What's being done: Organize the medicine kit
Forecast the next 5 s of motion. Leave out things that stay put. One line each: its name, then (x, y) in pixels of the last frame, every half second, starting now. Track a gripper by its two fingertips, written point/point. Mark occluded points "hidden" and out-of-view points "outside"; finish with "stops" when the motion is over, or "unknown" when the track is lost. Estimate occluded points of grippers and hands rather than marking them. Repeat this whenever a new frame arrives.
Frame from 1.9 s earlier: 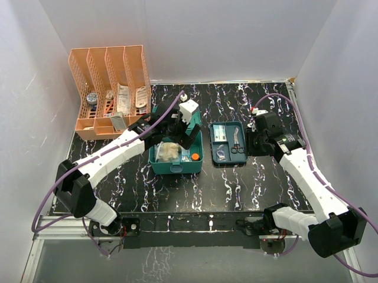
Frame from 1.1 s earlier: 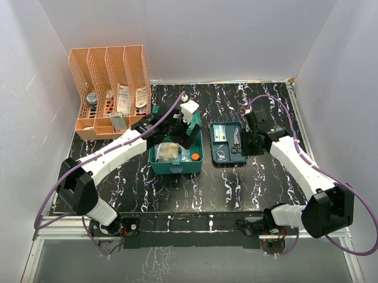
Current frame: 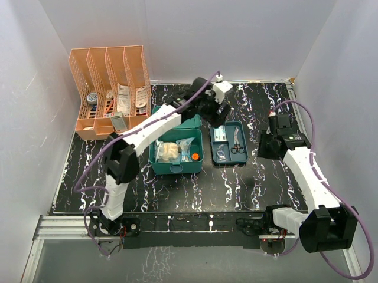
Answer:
robot's left gripper: (212, 112)/(224, 123) (222, 131)/(231, 136) (225, 135)/(230, 137) (225, 137)/(229, 137) (226, 137)/(227, 137) (229, 139)/(230, 139) (233, 139)/(234, 140) (238, 135)/(238, 136) (241, 133)/(241, 134) (237, 140)/(237, 141) (239, 139)/(239, 140)
robot's right gripper: (259, 155)/(266, 156) (270, 167)/(276, 169) (269, 173)/(276, 175) (269, 174)/(276, 176) (270, 173)/(275, 175) (275, 149)/(278, 150) (264, 145)/(284, 156) (265, 146)/(285, 158) (267, 147)/(286, 159) (266, 148)/(285, 160) (264, 150)/(282, 162)

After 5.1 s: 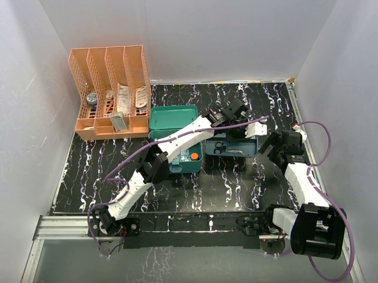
blue divided tray with scissors and packets: (232, 139) (233, 134) (231, 128) (222, 121) (193, 127) (181, 138) (175, 142) (174, 145) stops
robot's left gripper: (240, 140)/(240, 141) (241, 135)/(241, 136) (240, 130)/(240, 131) (231, 118)/(231, 119) (200, 124)/(200, 125) (188, 134)/(189, 135) (183, 134)/(183, 135) (182, 140)/(183, 142) (183, 143)/(184, 144) (182, 136)/(185, 151) (177, 120)/(183, 138)
robot's right gripper: (263, 150)/(282, 162) (263, 151)/(281, 163) (262, 152)/(280, 164) (261, 152)/(279, 164) (253, 146)/(271, 156) (243, 137)/(261, 145) stops

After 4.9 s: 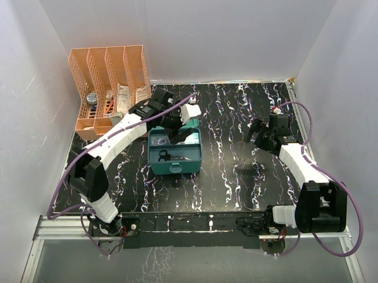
teal medicine box with hinged lid: (175, 140) (175, 140) (175, 140) (175, 140) (175, 140) (175, 139) (174, 137) (174, 135) (173, 139) (172, 151) (171, 156)
robot's left gripper: (178, 122)/(184, 140) (167, 116)/(174, 129) (153, 99)/(164, 108) (157, 102)/(167, 106) (145, 102)/(156, 104) (139, 95)/(148, 96) (134, 97)/(143, 98) (130, 96)/(139, 97) (124, 96)/(134, 96) (123, 100)/(133, 101) (126, 123)/(134, 125)
robot's right gripper: (245, 139)/(264, 147) (241, 140)/(260, 147) (233, 127)/(251, 134) (211, 113)/(226, 118) (204, 115)/(215, 119) (200, 120)/(203, 122) (193, 113)/(194, 114) (192, 107)/(192, 108) (193, 112)/(193, 113) (188, 128)/(188, 128) (193, 144)/(193, 144)

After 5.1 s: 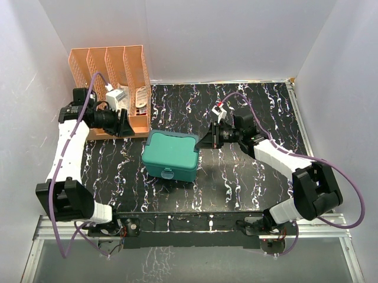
teal medicine box with hinged lid: (171, 156) (171, 156) (178, 157) (179, 157) (182, 156) stops
robot's left gripper: (127, 130)/(135, 133) (137, 160)/(138, 160) (152, 167)/(152, 167) (154, 161)/(154, 161) (155, 156)/(156, 156) (156, 156)/(156, 156) (156, 155)/(156, 155) (156, 152)/(156, 152) stops
robot's right gripper: (195, 146)/(195, 146) (192, 145)/(193, 145) (187, 137)/(188, 137) (193, 138)/(194, 138) (197, 164)/(198, 164) (189, 181)/(190, 182) (190, 179)/(191, 179) (189, 179)/(190, 179) (189, 178)/(189, 179) (193, 180)/(194, 180) (189, 176)/(189, 177)

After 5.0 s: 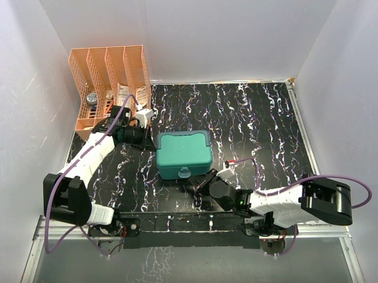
robot's right gripper: (189, 176)/(189, 177) (186, 174)/(186, 174) (186, 173)/(186, 174) (186, 172)/(186, 172) (186, 171)/(186, 172) (186, 170)/(186, 171) (186, 170)/(187, 170) (186, 170)/(186, 170) (185, 169)/(186, 169) (186, 164)/(187, 164) (184, 162)/(185, 163)

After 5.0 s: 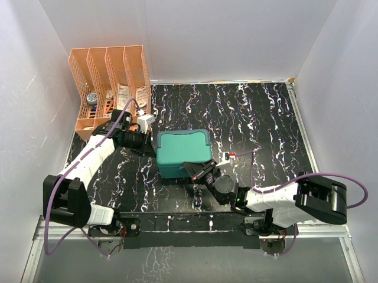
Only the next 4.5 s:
robot's left gripper: (156, 156)/(156, 156) (156, 156)/(156, 156) (156, 156)/(156, 156) (156, 156)/(156, 157) (148, 142)/(149, 142) (156, 132)/(156, 132) (169, 144)/(169, 144) (174, 145)/(175, 145) stops
robot's right gripper: (184, 162)/(185, 162) (183, 160)/(184, 161) (181, 170)/(181, 170) (186, 170)/(187, 170) (187, 170)/(188, 170) (188, 169)/(189, 170) (188, 170)/(189, 171) (187, 169)/(188, 170) (185, 168)/(186, 168) (188, 165)/(188, 166)

